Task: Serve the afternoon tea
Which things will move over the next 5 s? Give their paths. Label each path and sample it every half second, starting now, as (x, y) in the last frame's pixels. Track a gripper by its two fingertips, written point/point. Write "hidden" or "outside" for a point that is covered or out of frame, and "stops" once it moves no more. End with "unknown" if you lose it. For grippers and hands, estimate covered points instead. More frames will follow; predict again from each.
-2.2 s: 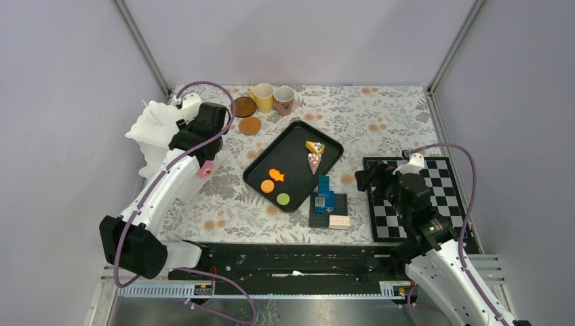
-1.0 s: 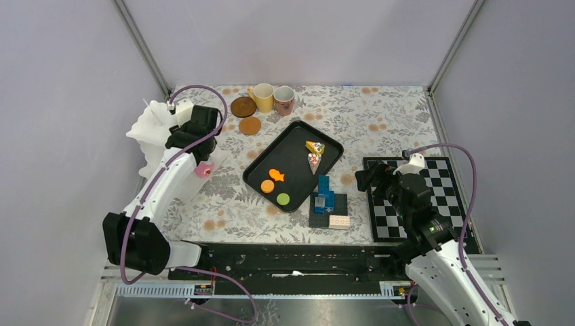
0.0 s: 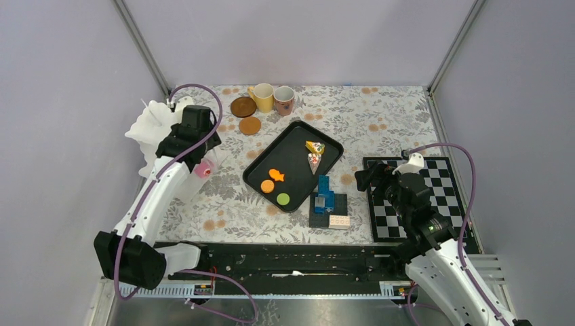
serving tongs: (206, 153) (240, 154) (278, 156) (301, 173) (309, 177) (311, 177) (311, 176) (311, 176) (306, 175) (301, 177) (295, 185)
robot's left gripper: (196, 145)/(212, 138) (210, 142)/(225, 137) (274, 159)/(288, 160) (299, 175)/(313, 174) (302, 174)/(315, 174) (305, 177)/(317, 177) (304, 176)/(315, 176) (302, 176)/(313, 176) (299, 172)/(309, 172) (295, 174)/(305, 174) (289, 181)/(300, 181)

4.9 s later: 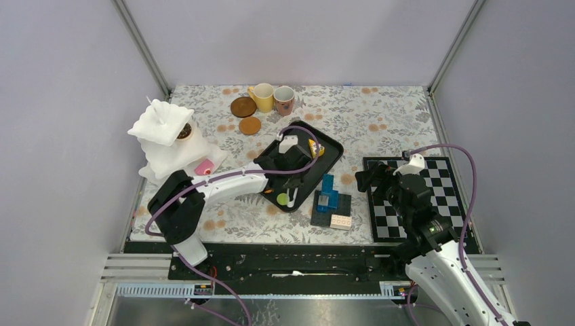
serving tongs: (295, 185) (295, 184) (295, 183) (290, 177) (259, 169) (219, 166) (201, 167) (191, 164) hidden hidden hidden
robot's left gripper: (290, 181)/(300, 181) (287, 180)/(300, 180) (287, 181)/(298, 181) (286, 173)/(297, 173) (257, 162)/(268, 161) (211, 165)/(222, 161) (194, 165)/(205, 159) (182, 169)/(192, 161) (176, 168)/(184, 160) (177, 170)/(187, 160) (177, 171)/(191, 158)

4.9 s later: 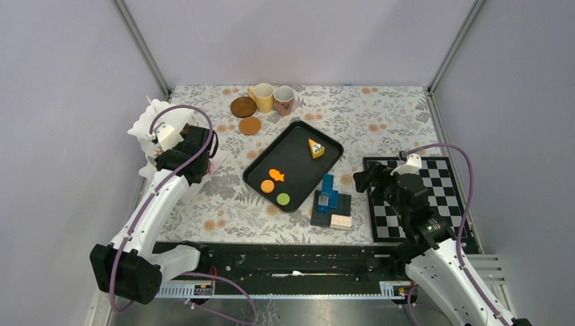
serving tongs: hidden (218, 195) (234, 198) (234, 198) (237, 202) (240, 208) (244, 213) (245, 213) (246, 214) hidden hidden
strawberry-topped cake slice: (161, 151) hidden (161, 154) (163, 153) (166, 153) (170, 154) stops
robot's left gripper: (177, 172)/(191, 158) (179, 169)/(195, 155) (208, 186)/(223, 175) (230, 195)/(236, 186) (234, 192)/(237, 188) (240, 196)/(240, 196) (248, 204)/(249, 203) (239, 209)/(258, 195) (232, 218)/(251, 200) (231, 220)/(248, 202) (229, 217)/(245, 200)

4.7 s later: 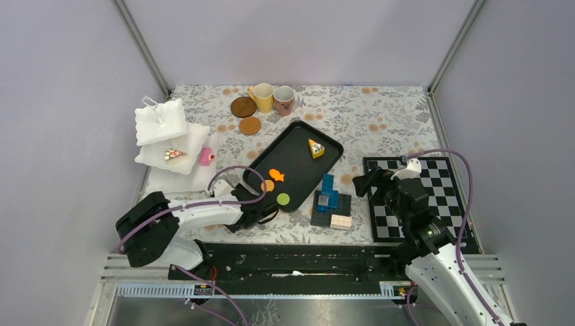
serving tongs: hidden hidden hidden hidden (264, 204) (283, 192) (288, 192) (286, 192) hidden hidden hidden
robot's left gripper: (232, 219)/(247, 202) (227, 215)/(244, 199) (233, 212)/(243, 201) (244, 212)/(254, 203) (255, 189)/(269, 188) (276, 179)/(292, 183) (279, 179)/(301, 183) (275, 187)/(294, 191) (277, 187)/(296, 191) (279, 188)/(292, 190) (289, 173)/(303, 175)

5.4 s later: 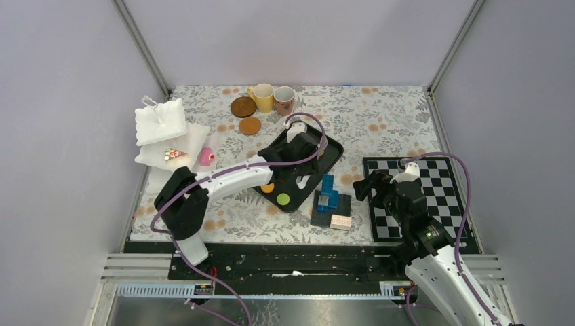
serving tongs: (309, 169) (309, 173) (306, 177) (301, 181) (302, 180) (303, 179) (305, 179) (302, 186) hidden hidden hidden
robot's left gripper: (302, 168)/(316, 166) (301, 175)/(316, 171) (302, 173)/(320, 170) (301, 173)/(322, 171) (290, 174)/(314, 179) (290, 177)/(309, 183) (296, 176)/(308, 179) (295, 186)/(305, 187) (284, 200)/(302, 204) (287, 198)/(302, 201) (284, 195)/(303, 198)

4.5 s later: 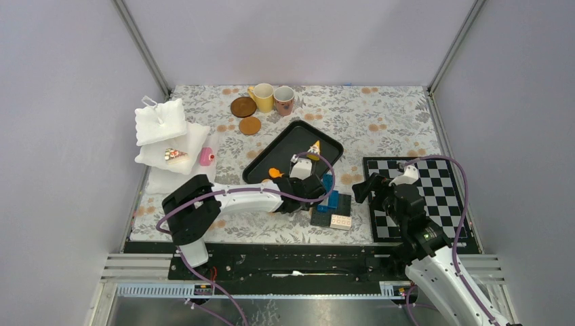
serving tongs: hidden hidden (292, 191) (296, 192) hidden hidden hidden hidden hidden hidden (289, 164)
robot's left gripper: (287, 198)/(302, 201) (284, 195)/(303, 198) (282, 188)/(304, 189) (282, 188)/(304, 189) (283, 187)/(302, 189) (285, 186)/(300, 189) (290, 173)/(305, 177) (297, 166)/(311, 171) (300, 167)/(310, 171) (296, 167)/(306, 171) (286, 159)/(296, 161)

